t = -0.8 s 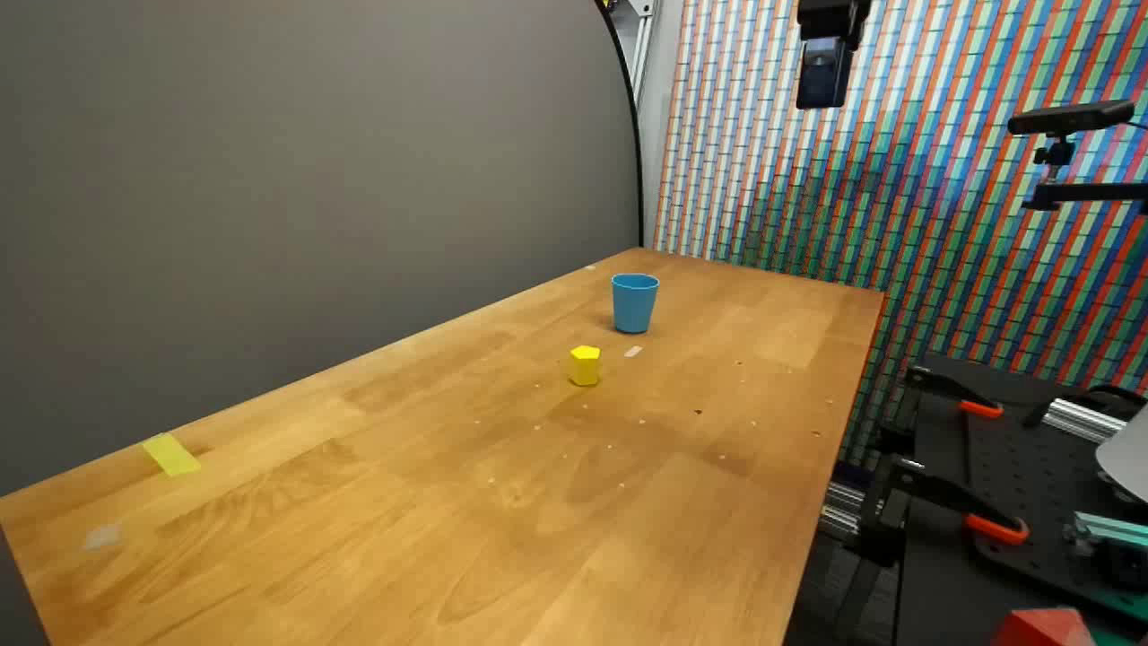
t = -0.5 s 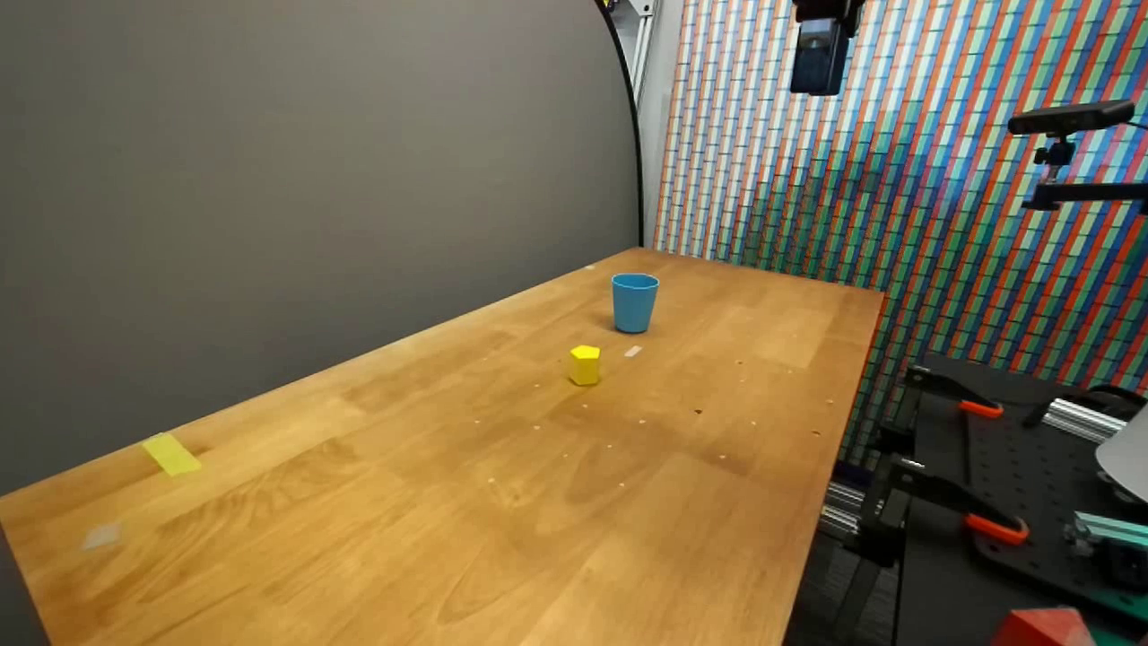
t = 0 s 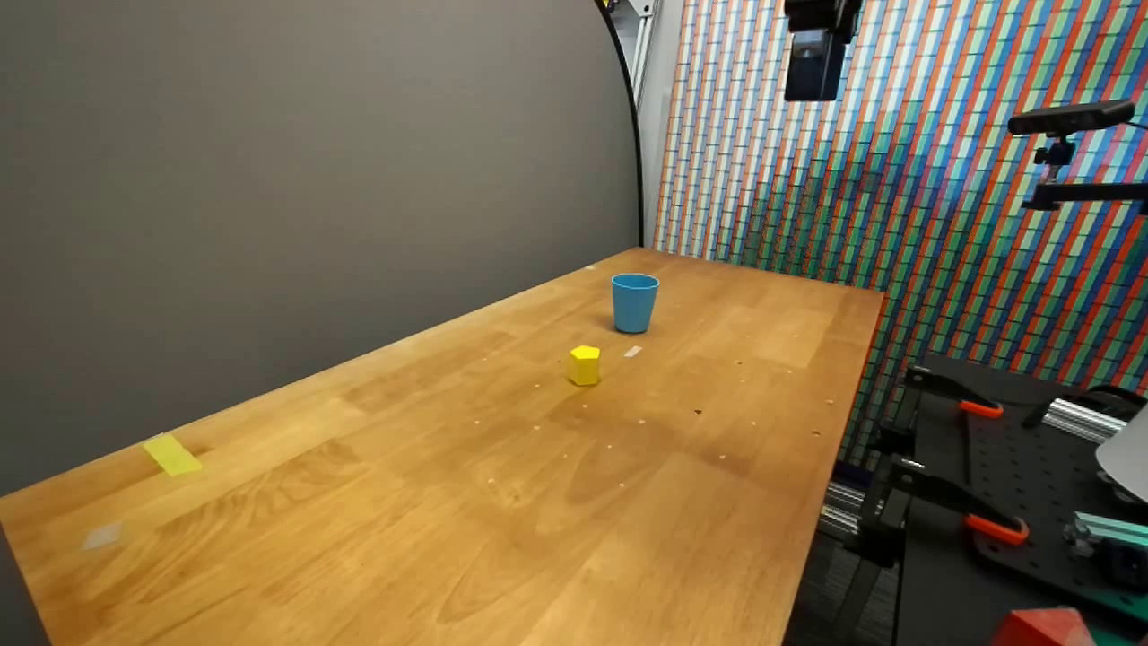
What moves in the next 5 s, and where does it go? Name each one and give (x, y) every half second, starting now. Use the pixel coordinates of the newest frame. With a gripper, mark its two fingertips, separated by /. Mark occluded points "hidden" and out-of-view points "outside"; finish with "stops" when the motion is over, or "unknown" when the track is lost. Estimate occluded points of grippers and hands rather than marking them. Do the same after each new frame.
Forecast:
yellow hexagonal block: (585, 366) (585, 366) (585, 366) (585, 366) (583, 354) (581, 342) (581, 278) (616, 245) (629, 250) (636, 261) hidden
gripper: (815, 101)/(798, 103) (683, 182)/(640, 196) (605, 276)/(554, 294) (611, 342)/(559, 365) (615, 370)/(575, 386) (598, 355)/(577, 363) (593, 295)/(571, 301) (630, 251)/(608, 255) (656, 273)/(635, 278) (653, 277)/(633, 281) (657, 264)/(614, 272)

